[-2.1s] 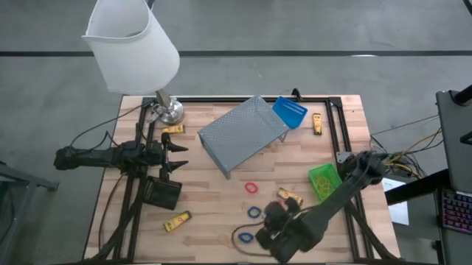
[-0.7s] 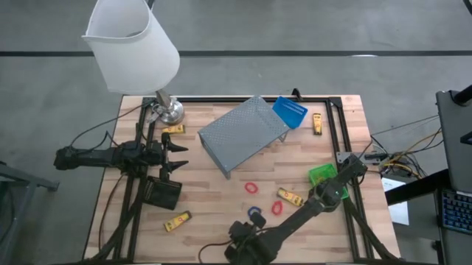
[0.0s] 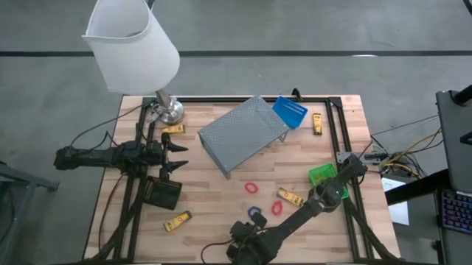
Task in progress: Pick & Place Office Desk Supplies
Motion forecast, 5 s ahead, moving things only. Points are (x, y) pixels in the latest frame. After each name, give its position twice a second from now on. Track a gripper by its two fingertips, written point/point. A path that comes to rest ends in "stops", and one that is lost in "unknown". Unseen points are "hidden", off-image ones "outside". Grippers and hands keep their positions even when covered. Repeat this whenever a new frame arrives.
robot's right gripper: (237, 231)/(239, 229) (238, 231)/(239, 229) (235, 233)/(238, 229) (234, 231)/(237, 227) (235, 229)/(239, 225) (237, 230)/(239, 227) (238, 228)/(238, 228) (235, 230)/(235, 230) (229, 229)/(229, 229) (246, 217)/(246, 217) (264, 207)/(264, 207)

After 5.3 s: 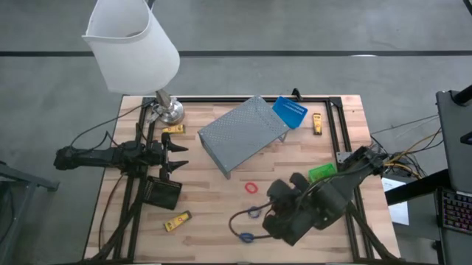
robot's right gripper: (271, 201)/(271, 201) (304, 179)/(304, 179) (329, 172)/(329, 172) (338, 177)/(338, 177) (331, 181)/(331, 181) (324, 185)/(324, 185) (323, 185)/(323, 185) (324, 186)/(324, 186) (321, 185)/(325, 185) (321, 184)/(326, 184) (319, 178)/(324, 178)

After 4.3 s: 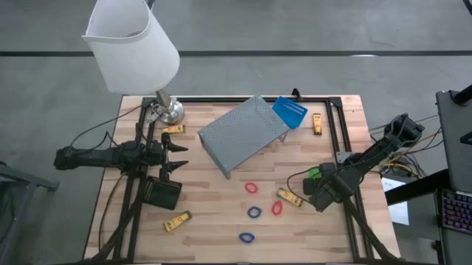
robot's right gripper: (320, 185)/(325, 185) (322, 182)/(327, 182) (313, 173)/(317, 172) (302, 161)/(306, 159) (304, 135)/(309, 132) (308, 130)/(314, 128) (306, 125)/(313, 123) (313, 116)/(319, 115) (315, 113)/(321, 112) (315, 116)/(323, 115) (312, 116)/(321, 115)

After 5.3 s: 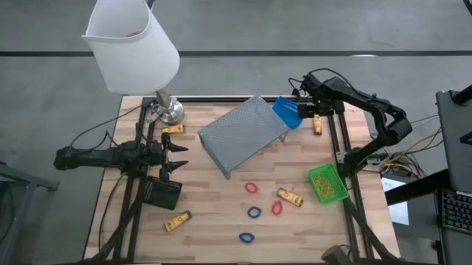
yellow glue stick: (317, 124) (317, 124) (317, 124) (317, 124) (317, 124) (316, 124) (312, 127) (307, 132) stops
robot's right gripper: (313, 117)/(321, 116) (313, 120)/(321, 119) (312, 124)/(320, 125) (317, 125)/(325, 127) (315, 129)/(324, 131) (314, 128)/(322, 129) (308, 132)/(316, 133) (301, 139)/(310, 140) stops

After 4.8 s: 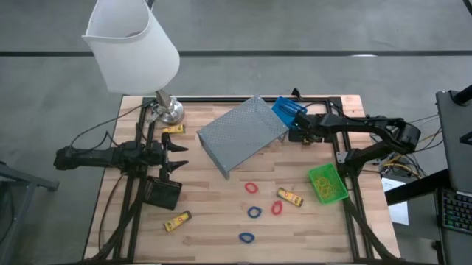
yellow glue stick: (306, 135) (306, 135) hidden hidden (310, 116) (303, 103) (298, 102) (292, 103) (288, 105) (288, 108) (289, 110)
robot's right gripper: (301, 138)/(309, 139) (302, 140)/(309, 140) (303, 139)/(308, 140) (305, 136)/(310, 136) (305, 127)/(310, 128) (299, 113)/(304, 114) (294, 106)/(299, 105) (294, 111)/(298, 110) (290, 115)/(294, 114) stops

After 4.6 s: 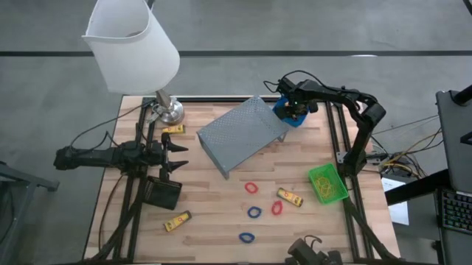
robot's right gripper: (290, 117)/(294, 116) (289, 117)/(295, 116) (288, 117)/(296, 116) (290, 113)/(298, 111) (290, 107)/(298, 106) (293, 113)/(300, 111) (296, 116)/(303, 114) (296, 116)/(303, 113) (284, 141)/(288, 135) (280, 172)/(284, 165) (283, 190)/(288, 183)

